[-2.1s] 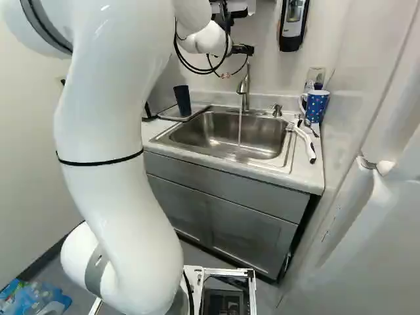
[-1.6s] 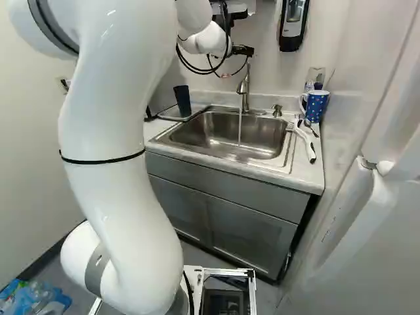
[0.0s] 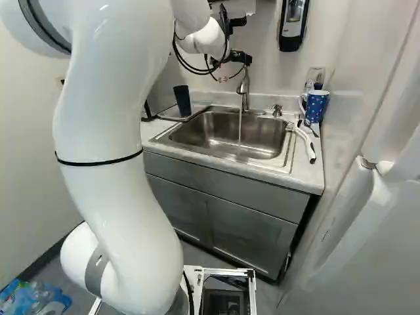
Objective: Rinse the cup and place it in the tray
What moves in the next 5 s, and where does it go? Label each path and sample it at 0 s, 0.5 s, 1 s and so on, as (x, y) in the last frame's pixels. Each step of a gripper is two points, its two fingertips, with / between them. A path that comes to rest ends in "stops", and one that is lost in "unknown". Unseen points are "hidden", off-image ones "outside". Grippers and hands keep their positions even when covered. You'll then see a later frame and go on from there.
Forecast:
black robot gripper: (219, 67)/(248, 66) (215, 72)/(245, 71) (215, 73)/(244, 72) (207, 75)/(238, 73) (201, 79)/(232, 78) (196, 89)/(230, 88) (193, 96)/(230, 97) (196, 98)/(235, 101) (201, 98)/(242, 102) stops

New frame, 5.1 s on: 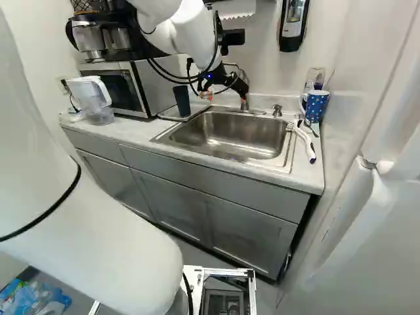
metal faucet handle: (243, 73) (243, 73) (245, 72) (248, 71) (249, 70) (249, 70) stops

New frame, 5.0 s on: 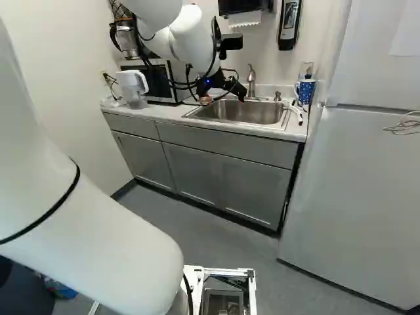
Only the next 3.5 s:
black robot gripper: (203, 102)/(241, 105) (206, 107)/(237, 111) (201, 115)/(232, 117) (192, 123)/(224, 126) (183, 132)/(217, 135) (176, 138)/(211, 142) (171, 142)/(208, 147) (169, 144)/(207, 149)

